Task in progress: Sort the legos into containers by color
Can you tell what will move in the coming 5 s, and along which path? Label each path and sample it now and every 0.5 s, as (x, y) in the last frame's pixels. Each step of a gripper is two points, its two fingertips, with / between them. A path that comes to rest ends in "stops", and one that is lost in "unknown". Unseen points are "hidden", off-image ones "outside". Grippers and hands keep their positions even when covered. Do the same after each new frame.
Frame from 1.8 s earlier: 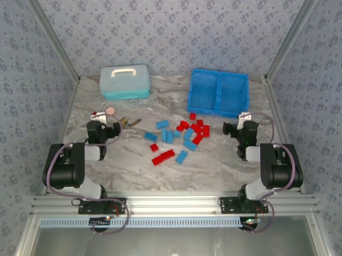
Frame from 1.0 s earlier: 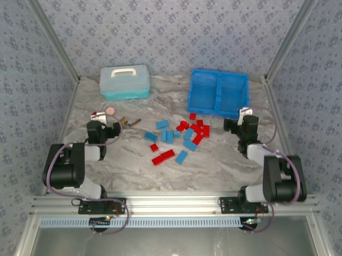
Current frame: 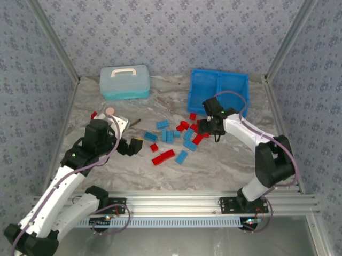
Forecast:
long red lego brick: (206, 131) (206, 131) (206, 131) hidden hidden hidden (224, 98) stops
robot's left gripper: (124, 131)/(141, 140) (124, 133)/(141, 142) (125, 133)/(141, 143) (148, 137)/(159, 152) (158, 134)/(166, 152) (155, 130)/(163, 150) (151, 128)/(161, 147) (151, 131)/(160, 151) stops
robot's right gripper: (202, 130)/(215, 131) (203, 131)/(212, 131) (204, 133)/(210, 134) (217, 112)/(222, 113) (226, 94)/(230, 96) (224, 94)/(232, 97) (211, 111)/(222, 114) (194, 140)/(207, 145) (194, 137)/(199, 139) (192, 136)/(204, 140) (197, 137)/(203, 140)

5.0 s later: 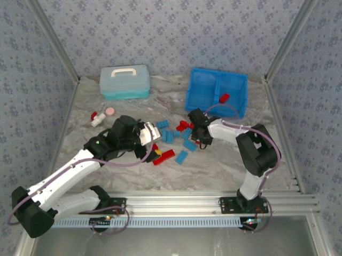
long red lego brick: (199, 139) hidden hidden (231, 108) hidden (231, 110) (231, 110) (231, 110) (231, 110) (231, 110) hidden
small red lego brick: hidden (200, 123) (200, 123) (200, 123) (200, 123) hidden hidden hidden hidden (229, 101) hidden
robot's right gripper: (197, 137)/(203, 140) (217, 107)/(223, 110) (230, 94)/(235, 96) (226, 101)/(234, 104) (211, 101)/(221, 105) (193, 120)/(206, 120) (195, 120)/(202, 120) (199, 115)/(204, 116) (232, 97)/(238, 100) (229, 98)/(235, 100) (227, 99)/(237, 103)

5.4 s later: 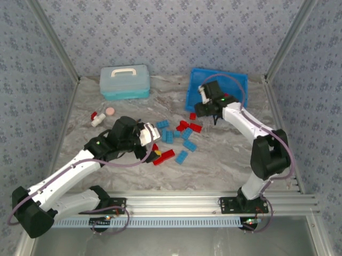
long red lego brick: (196, 128) (196, 128) hidden hidden hidden (224, 100) (222, 106) hidden (222, 106) (222, 106) hidden
robot's right gripper: (199, 110)/(210, 108) (193, 127)/(201, 118) (195, 130)/(198, 126) (198, 120)/(201, 118) (225, 93)/(230, 93) (226, 100)/(233, 101) (223, 99)/(233, 101) (190, 110)/(203, 113) (188, 113)/(198, 116) (190, 115)/(196, 117) (195, 106)/(201, 107)

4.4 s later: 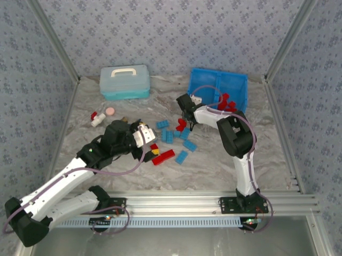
robot's right gripper: (190, 115)/(196, 117) (193, 111)/(199, 112) (225, 94)/(230, 97) (227, 97)/(233, 100) (223, 98)/(232, 102) (182, 117)/(192, 114) (177, 120)/(184, 117) (180, 122)/(184, 120) (213, 94)/(217, 94) (228, 93)/(233, 94) (227, 94)/(236, 96)

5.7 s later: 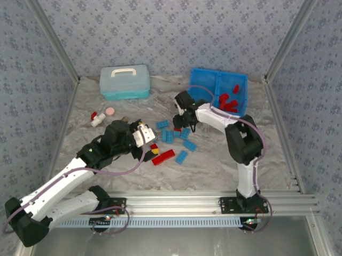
small red lego brick: (177, 129) (178, 129) (179, 130) hidden hidden hidden (226, 102) hidden hidden (226, 102) (226, 102)
robot's left gripper: (147, 129)/(157, 149) (147, 129)/(157, 149) (147, 130)/(157, 149) (147, 130)/(157, 149) (147, 130)/(157, 149) (148, 130)/(157, 150) (147, 130)/(157, 149) (145, 138)/(159, 148) (143, 145)/(157, 148) (146, 148)/(159, 147) (152, 147)/(156, 147)
robot's right gripper: (178, 125)/(187, 122) (174, 127)/(183, 125) (173, 131)/(181, 128) (176, 130)/(182, 128) (187, 114)/(193, 113) (230, 96)/(236, 98) (227, 93)/(236, 96) (202, 110)/(215, 111) (196, 119)/(209, 119) stops

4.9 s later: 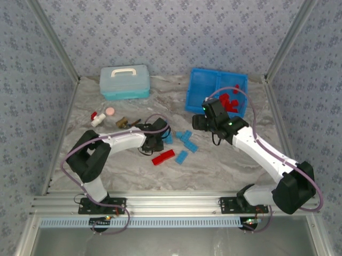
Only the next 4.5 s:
long red lego brick: (168, 155) (168, 155) (168, 155) (168, 155) (168, 155) (168, 155) (168, 155) (168, 155) (167, 153) (175, 129)
robot's left gripper: (152, 148)/(157, 147) (168, 134)/(171, 135) (219, 100)/(222, 100) (229, 101)/(234, 103) (226, 98)/(236, 103) (182, 90)/(197, 96) (119, 137)/(139, 143) (106, 151)/(129, 154) (106, 151)/(129, 154) (109, 147)/(132, 150)
robot's right gripper: (196, 121)/(210, 121) (207, 119)/(222, 122) (241, 140)/(257, 151) (240, 143)/(256, 154) (239, 143)/(256, 154) (206, 144)/(224, 144) (176, 164)/(177, 147) (167, 158)/(162, 145) (166, 159)/(163, 154) (168, 135)/(169, 130)

